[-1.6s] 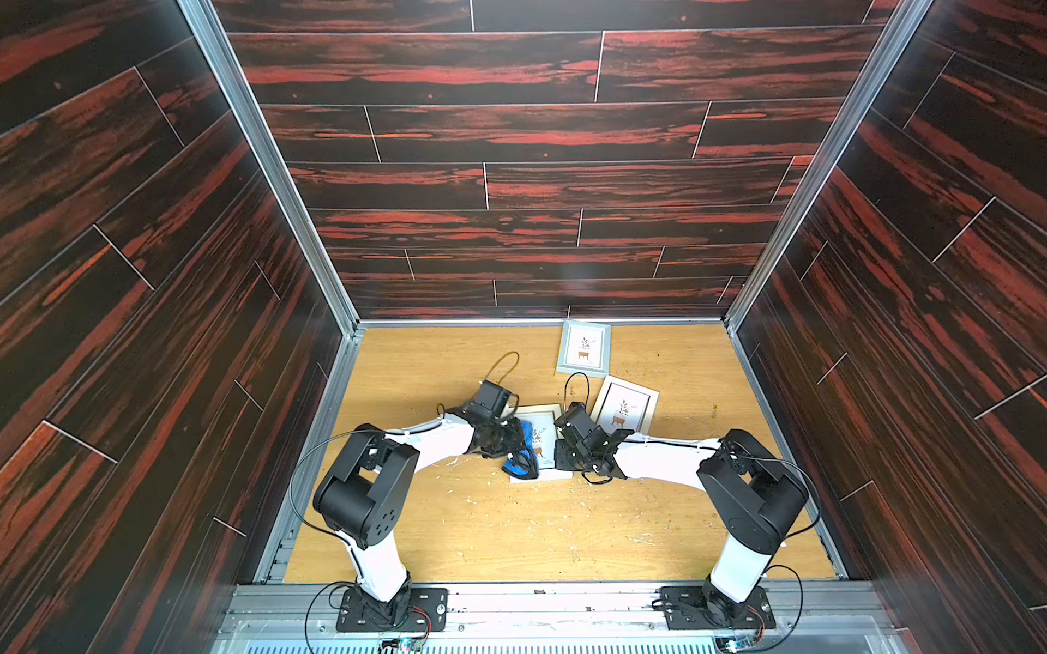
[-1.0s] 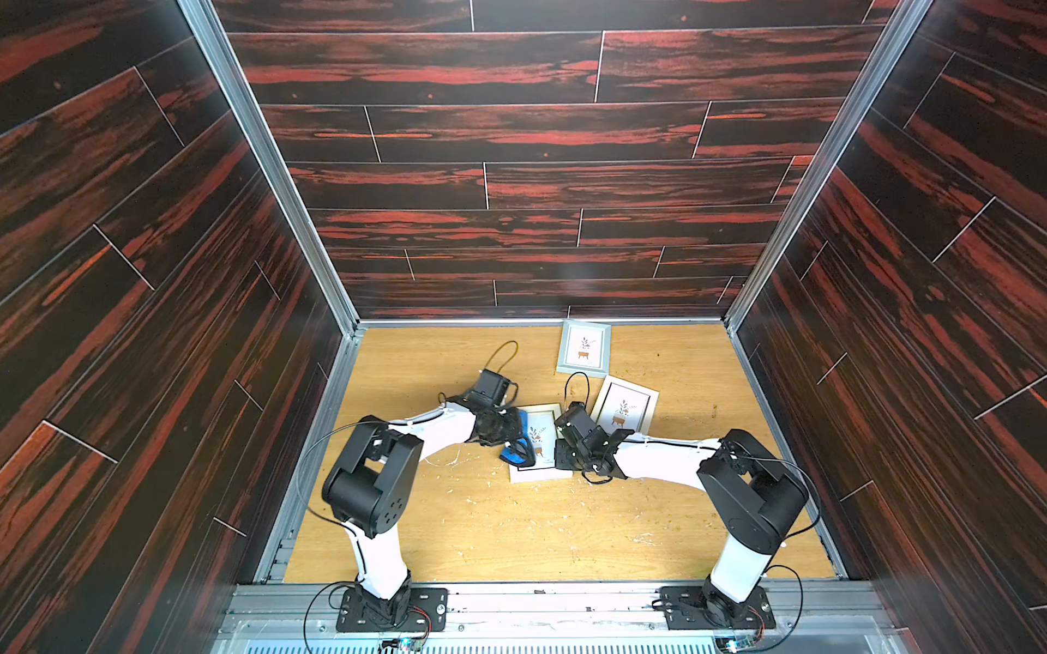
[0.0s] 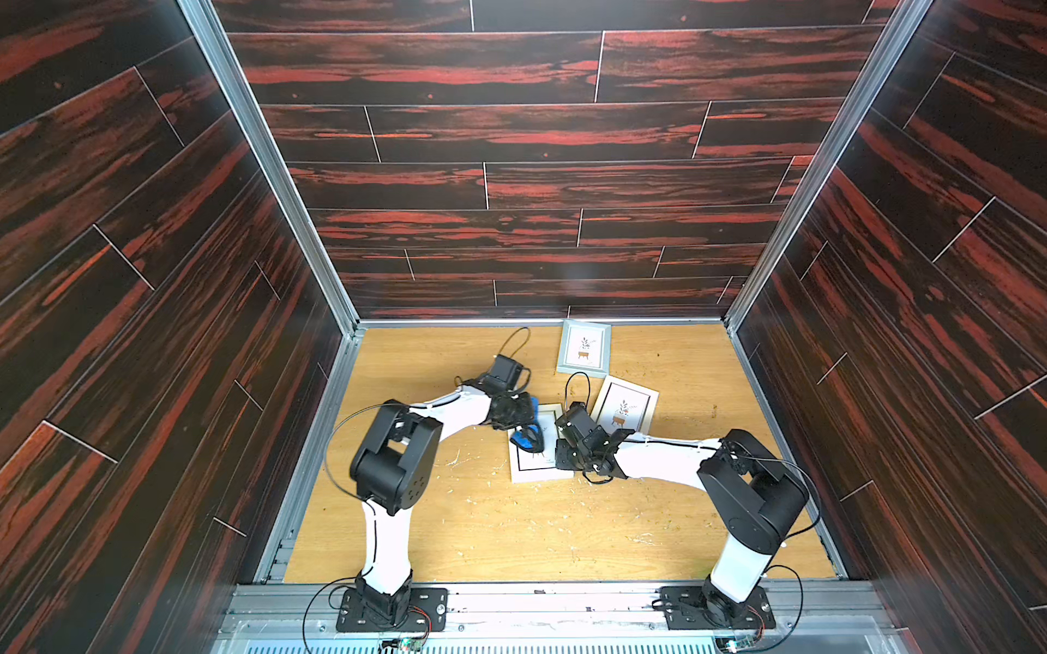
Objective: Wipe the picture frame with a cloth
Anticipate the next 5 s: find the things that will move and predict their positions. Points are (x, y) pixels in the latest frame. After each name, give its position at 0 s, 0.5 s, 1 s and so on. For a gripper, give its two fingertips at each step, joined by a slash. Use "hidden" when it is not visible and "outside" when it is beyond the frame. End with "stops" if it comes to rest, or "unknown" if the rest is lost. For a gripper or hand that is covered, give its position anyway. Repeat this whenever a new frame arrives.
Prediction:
blue cloth: (528, 428) (537, 432) (527, 436) (513, 448) (523, 459) (530, 455) (530, 445) (530, 434) (535, 438) (540, 438) (530, 441)
robot's left gripper: (527, 420)/(531, 418) (521, 416)/(526, 415) (517, 421)/(522, 420) (528, 445)/(533, 444) (534, 454)/(539, 453) (511, 448)/(516, 446) (526, 446)/(530, 444) (542, 429)/(546, 428) (533, 418)/(537, 417) (540, 436)/(544, 434) (525, 441)/(529, 439)

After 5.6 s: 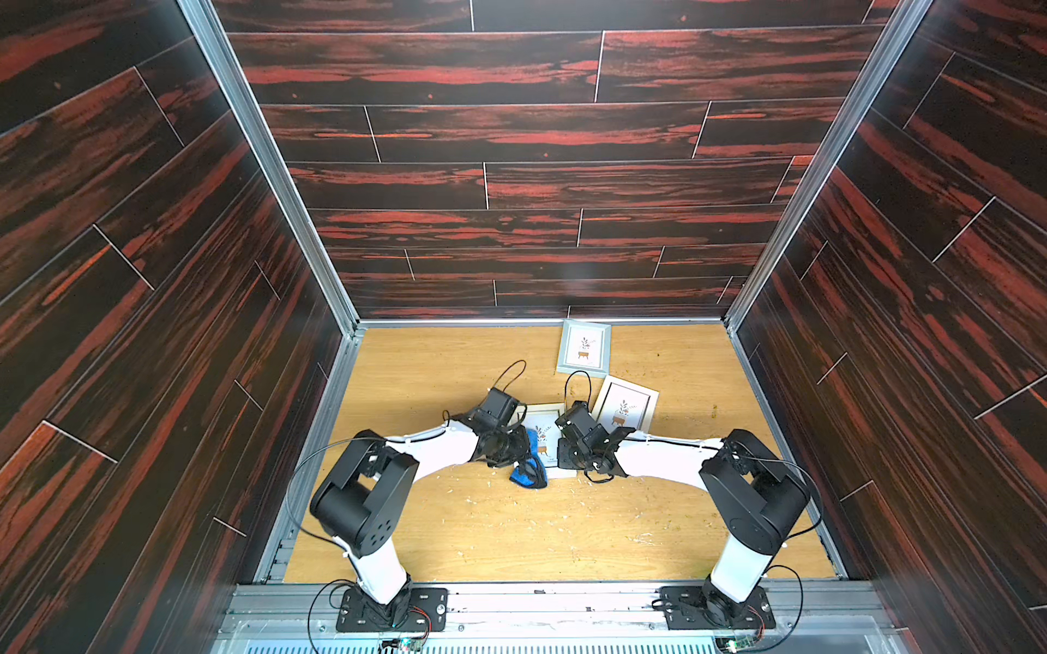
blue cloth: (528, 461) (523, 426) (530, 434) (529, 454) (527, 460) (524, 454) (527, 439) (531, 429) (536, 428) (538, 439) (538, 467)
cream picture frame: (542, 441) (545, 441) (545, 441) (551, 439) (556, 414) stops
robot's left gripper: (524, 453)/(528, 452) (519, 422)/(523, 420) (531, 415)/(535, 413) (531, 447)/(535, 445) (525, 453)/(529, 452) (527, 439)/(531, 438) (524, 430)/(528, 429) (535, 412)/(537, 412) (543, 415)/(546, 416) (532, 410)/(541, 409) (463, 405)/(493, 395)
robot's right gripper: (564, 454)/(571, 455) (566, 454)/(574, 454) (567, 454)/(574, 455) (569, 455)/(577, 456) (574, 424)/(581, 425) (572, 410)/(586, 412) (582, 410)/(603, 412) (569, 438)/(583, 431) (541, 448)/(549, 441) (544, 440)/(545, 439) (548, 460)/(549, 459)

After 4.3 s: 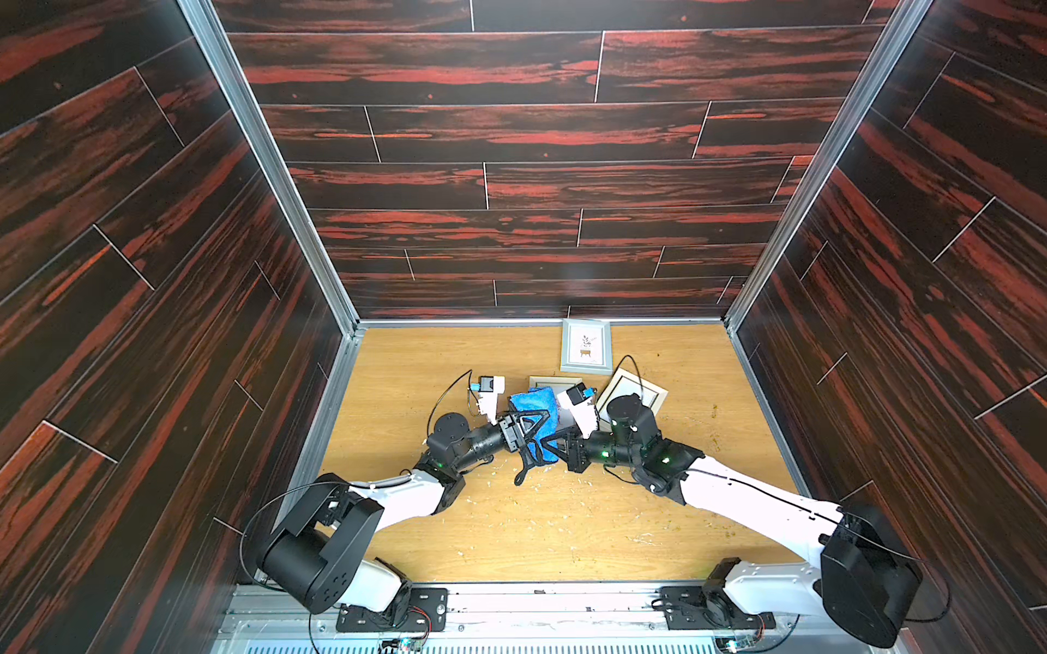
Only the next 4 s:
blue cloth: (538, 427) (538, 454) (538, 481) (540, 494) stops
robot's left gripper: (544, 413)/(549, 414) (495, 406)/(515, 398) (443, 418)/(477, 405) (437, 426)/(472, 412) (434, 425)/(470, 412) (407, 430)/(446, 414) (370, 426)/(410, 405) stops
robot's right gripper: (540, 443)/(541, 442) (553, 441)/(554, 440) (551, 493)/(552, 492) (551, 500)/(561, 490) (545, 499)/(574, 472) (568, 433)/(608, 418) (664, 383)/(704, 397) (696, 415)/(735, 433) (676, 402)/(717, 411)

